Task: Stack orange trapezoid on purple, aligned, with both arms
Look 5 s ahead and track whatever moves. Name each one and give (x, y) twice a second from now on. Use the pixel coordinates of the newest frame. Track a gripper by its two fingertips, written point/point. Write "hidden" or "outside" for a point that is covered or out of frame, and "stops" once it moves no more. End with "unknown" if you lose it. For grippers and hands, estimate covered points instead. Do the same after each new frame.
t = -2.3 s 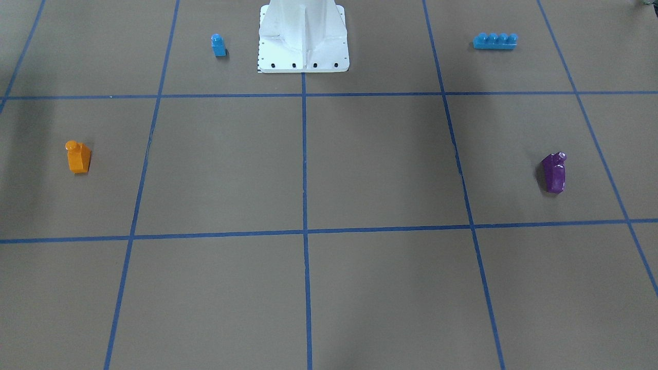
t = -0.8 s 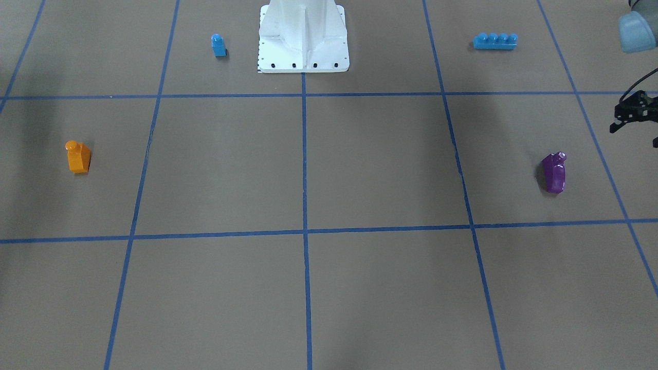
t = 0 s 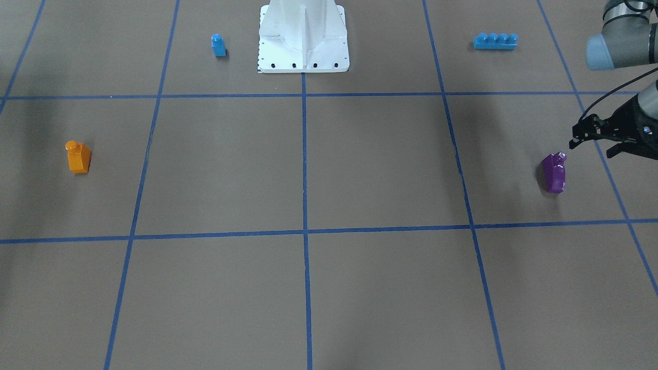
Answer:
purple trapezoid block: (554, 173) (552, 173) (550, 174) (509, 168) (460, 161) (376, 151) (340, 153) (305, 155) stops
robot's left gripper: (588, 162)/(555, 155) (572, 166)/(542, 161) (557, 167)/(545, 164) (543, 163)/(530, 160) (472, 153)/(459, 151) (372, 141)/(359, 140) (318, 147)/(305, 147) (310, 147)/(297, 146) (310, 147)/(298, 146) (312, 147)/(298, 147) (319, 145)/(289, 144)

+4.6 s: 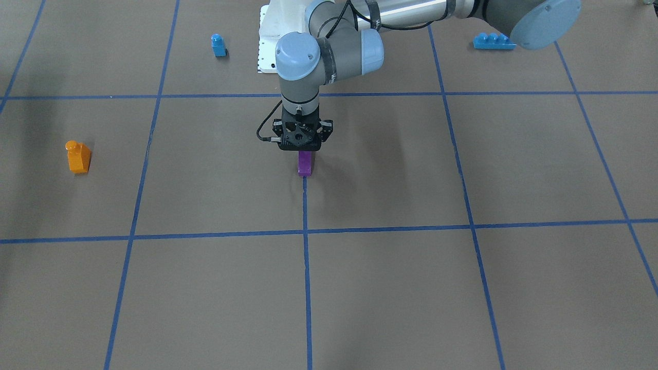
orange trapezoid block: (78, 157) (78, 157) (78, 157) (78, 157) (78, 157) (78, 157) (80, 156) (83, 155) (109, 156) (161, 151) (223, 140)
robot's left gripper: (312, 147)/(298, 146) (320, 144)/(286, 142) (352, 129)/(314, 124) (439, 118)/(400, 108) (491, 117)/(451, 103) (493, 117)/(453, 104) (491, 118)/(451, 105) (491, 118)/(451, 105) (492, 118)/(451, 105) (492, 115)/(451, 106) (491, 112)/(450, 110)
robot's right gripper: outside outside outside outside (67, 153)/(26, 159) (86, 158)/(49, 161) (87, 155)/(55, 157) (85, 156)/(71, 157) (107, 153)/(93, 154) (173, 148)/(158, 149) (260, 132)/(246, 131)

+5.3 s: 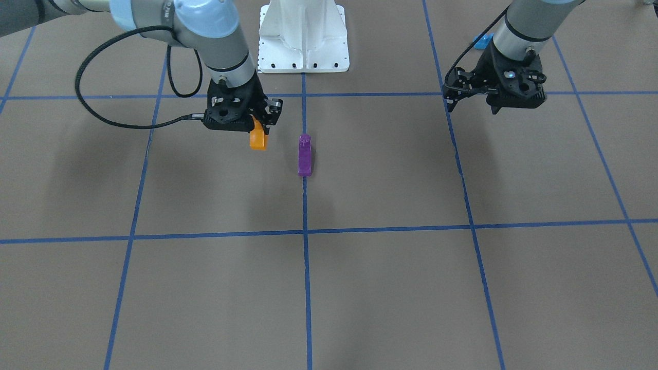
orange trapezoid block: (258, 134) (280, 135) (299, 137) stops
robot's right gripper: (288, 128)/(275, 127) (307, 131)/(294, 129) (306, 134)/(293, 132) (306, 135)/(293, 133) (306, 136)/(293, 134) (305, 138)/(292, 136) (306, 139)/(293, 136) (305, 139)/(293, 137) (305, 142)/(292, 140) (317, 142)/(284, 137) (313, 149)/(276, 143)

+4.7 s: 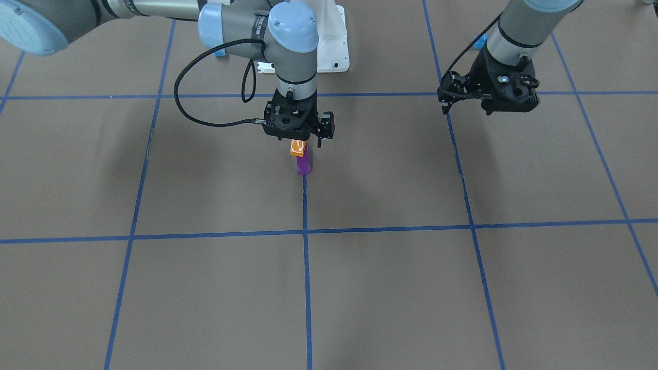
robot's left gripper: (485, 113)/(445, 112) (509, 113)/(468, 109) (600, 123)/(555, 115) outside/(643, 117) outside outside stops
robot's right gripper: (318, 143)/(283, 137) (300, 148)/(261, 143) (224, 142)/(178, 141) (75, 152)/(21, 159) outside outside outside outside outside outside outside

